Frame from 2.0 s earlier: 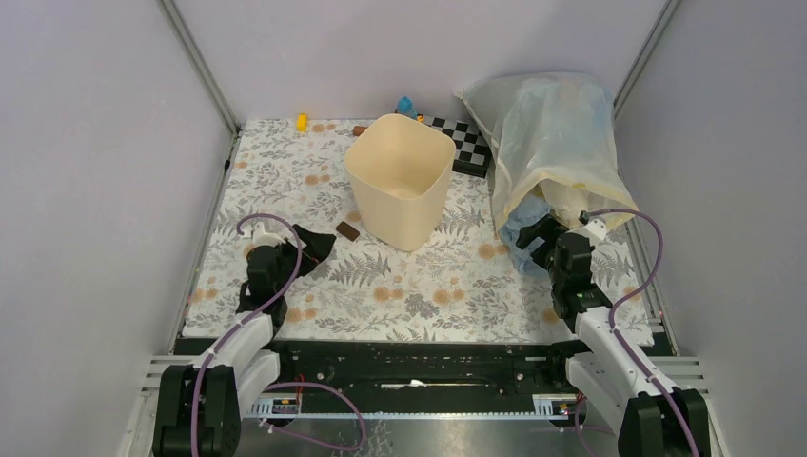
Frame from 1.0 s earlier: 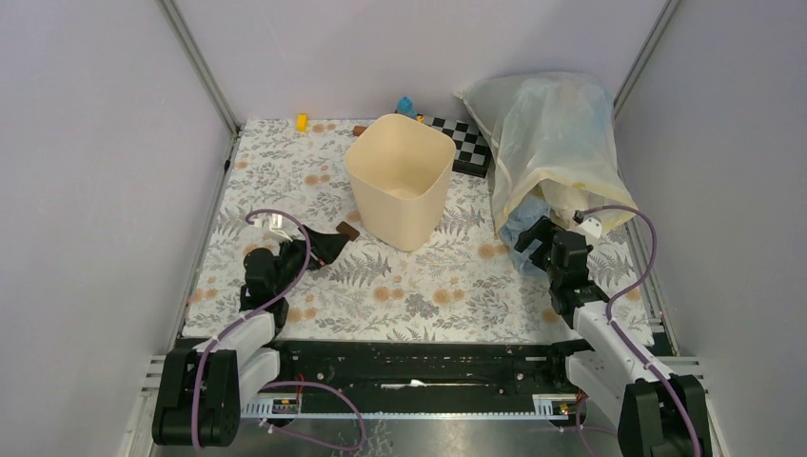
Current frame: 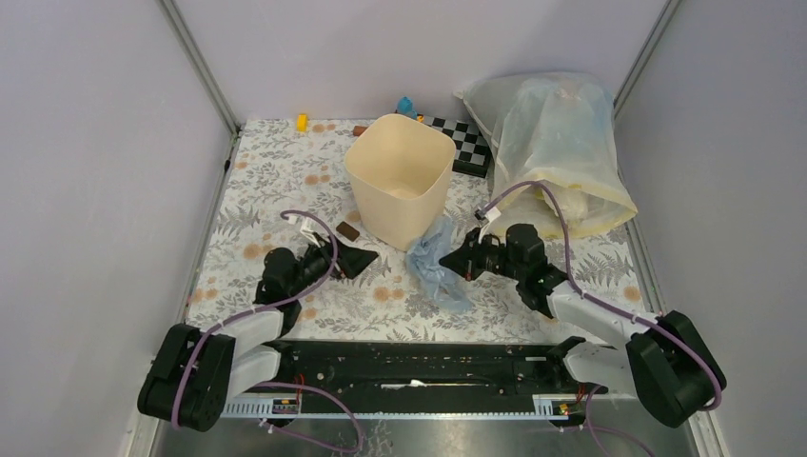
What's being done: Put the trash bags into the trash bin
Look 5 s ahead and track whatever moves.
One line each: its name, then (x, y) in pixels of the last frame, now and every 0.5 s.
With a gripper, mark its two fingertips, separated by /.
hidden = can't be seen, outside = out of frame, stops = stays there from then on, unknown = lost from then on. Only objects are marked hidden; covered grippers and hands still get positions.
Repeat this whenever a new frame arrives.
blue plastic trash bag: (438, 264) (443, 268) (444, 266) (444, 266) (441, 264) (435, 268) (430, 277) (422, 279) (413, 280) (404, 284) (408, 289)
robot's left gripper: (361, 249)/(377, 252) (389, 253)/(408, 267) (406, 265)/(426, 285) (408, 267)/(427, 288) (403, 258)/(424, 279) (403, 260)/(420, 285) (419, 268)/(436, 300) (408, 278)/(408, 278) (411, 282)/(411, 282) (409, 280)/(409, 280) (417, 294)/(417, 294)
robot's right gripper: (440, 259)/(440, 259) (433, 263)/(453, 249) (462, 258)/(486, 255) (466, 289)/(486, 291) (463, 302)/(463, 302) (447, 252)/(447, 252) (429, 269)/(429, 269) (438, 268)/(460, 268) (430, 297)/(452, 296) (420, 299)/(437, 295) (427, 296)/(428, 296)

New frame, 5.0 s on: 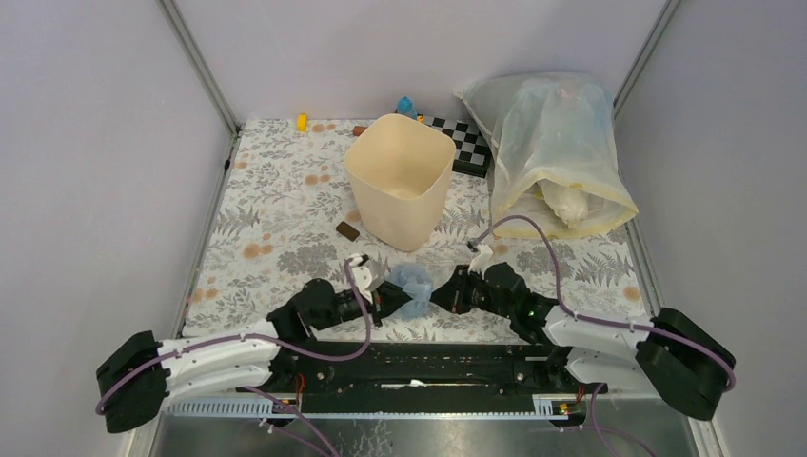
blue plastic trash bag: (409, 289) (409, 288) (411, 294) (414, 321) (415, 314) (403, 301) (403, 302) (409, 295) (410, 284) (400, 284) (394, 283)
robot's left gripper: (416, 293)/(416, 293) (397, 274)/(397, 274) (413, 296)/(413, 296) (410, 301)/(410, 301) (400, 288)/(400, 288) (395, 290)/(395, 290) (396, 290)/(396, 290) (379, 277)/(379, 277) (334, 261)/(334, 261) (319, 266)/(319, 266) (331, 265)/(331, 265)
robot's right gripper: (428, 296)/(429, 296) (441, 285)/(446, 284) (428, 289)/(445, 286) (419, 309)/(435, 307) (428, 299)/(453, 299) (405, 303)/(433, 306) (412, 291)/(434, 295) (446, 293)/(446, 293) (500, 291)/(500, 291) (498, 283)/(520, 291) (443, 309)/(453, 305)

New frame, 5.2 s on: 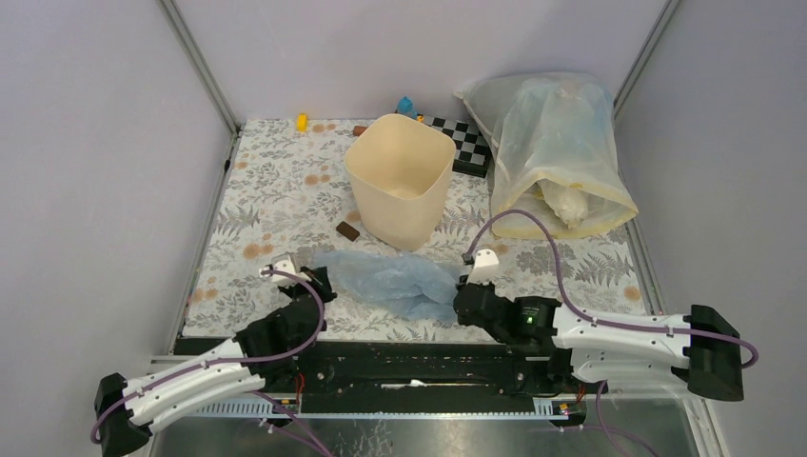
blue plastic trash bag: (395, 283) (426, 287) (425, 282) (420, 276) (415, 279) (415, 280) (415, 274) (412, 270) (411, 270) (408, 267) (418, 260)
robot's left gripper: (323, 265)/(323, 265) (324, 264)/(324, 264) (345, 260)/(345, 260) (321, 264)/(321, 264) (331, 264)/(331, 264) (343, 263)/(343, 263) (357, 259)/(357, 259) (333, 260)/(333, 260) (340, 270)/(340, 270) stops
robot's right gripper: (456, 300)/(456, 300) (509, 281)/(510, 282) (489, 274)/(492, 274) (507, 254)/(507, 254) (480, 260)/(480, 260) (475, 237)/(475, 237) (452, 231)/(475, 235) (462, 247)/(492, 250) (464, 282)/(489, 286) (450, 282)/(469, 287) (454, 256)/(454, 256)

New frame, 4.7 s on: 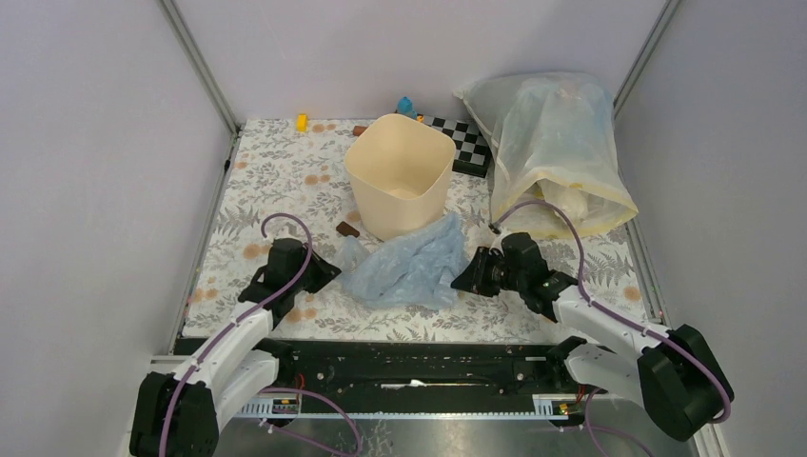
blue plastic trash bag: (407, 266) (425, 256) (453, 252) (444, 267) (430, 276) (416, 282) (416, 279) (403, 277) (400, 275) (408, 273) (413, 276)
robot's left gripper: (338, 269)/(338, 269) (337, 267)/(337, 267) (346, 265)/(354, 260) (362, 262)/(379, 265) (409, 264)/(432, 283) (421, 251)/(441, 264) (417, 248)/(417, 248) (409, 239)/(409, 239) (371, 213)/(371, 213) (329, 217)/(329, 217) (364, 235)/(364, 235)
robot's right gripper: (452, 284)/(454, 285) (464, 228)/(464, 228) (486, 204)/(486, 204) (466, 228)/(466, 228) (441, 250)/(441, 250) (435, 252)/(435, 252) (443, 246)/(466, 250) (444, 294)/(471, 294) (457, 289)/(457, 289) (491, 278)/(492, 278) (458, 274)/(484, 271)

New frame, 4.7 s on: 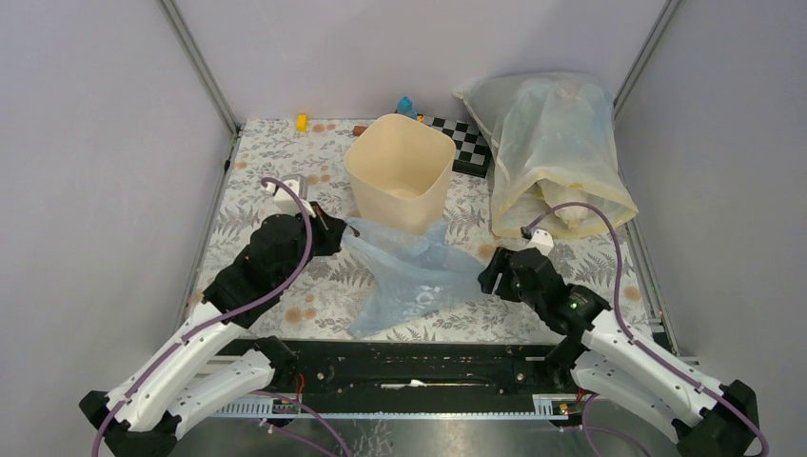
blue plastic trash bag: (411, 274) (415, 278) (418, 282) (413, 281) (412, 267) (427, 264) (439, 277) (451, 291) (465, 317) (456, 308) (436, 291)
robot's left gripper: (345, 221)/(345, 221) (369, 245)/(369, 245) (361, 245)/(361, 245) (350, 242)/(350, 242) (305, 236)/(305, 236) (337, 231)/(337, 231) (385, 245)/(385, 245) (424, 287)/(424, 287) (434, 313)/(434, 313) (414, 297)/(414, 297) (355, 268)/(355, 268)
robot's right gripper: (479, 276)/(502, 281) (451, 273)/(478, 266) (444, 260)/(474, 246) (452, 260)/(454, 259) (476, 247)/(476, 247) (485, 240)/(486, 240) (452, 244)/(484, 235) (457, 259)/(488, 258) (467, 274)/(498, 276) (458, 286)/(479, 285) (466, 272)/(496, 269)

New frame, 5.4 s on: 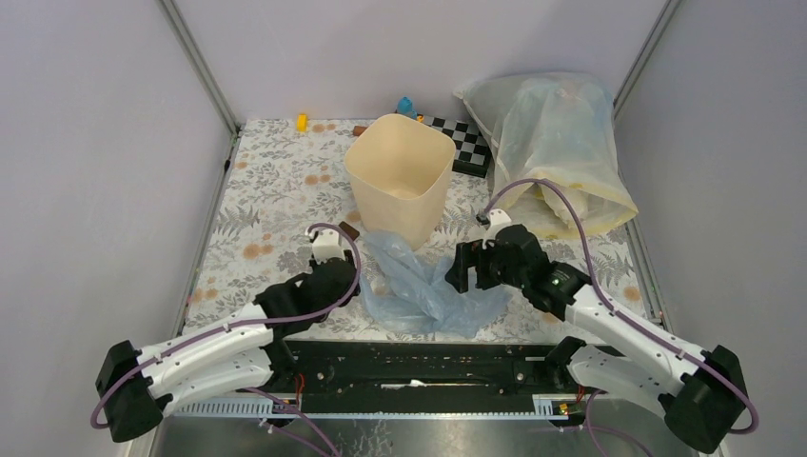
blue plastic trash bag: (429, 290) (425, 287) (421, 282) (420, 283) (419, 284) (419, 286) (422, 283) (427, 279) (433, 275) (444, 277) (449, 283)
robot's left gripper: (344, 273)/(357, 272) (334, 255)/(366, 250) (363, 266)/(391, 256) (381, 257)/(397, 241) (381, 244)/(392, 233) (387, 241)/(399, 228) (395, 234)/(399, 230) (376, 229)/(376, 229) (345, 232)/(345, 232) (327, 231)/(327, 231) (367, 250)/(383, 243)
robot's right gripper: (446, 277)/(474, 268) (450, 267)/(452, 266) (452, 257)/(452, 257) (453, 262)/(453, 262) (450, 264)/(450, 264) (449, 267)/(449, 267) (449, 270)/(449, 270) (458, 262)/(458, 262) (497, 256)/(497, 256) (518, 262)/(518, 262) (503, 259)/(503, 259)

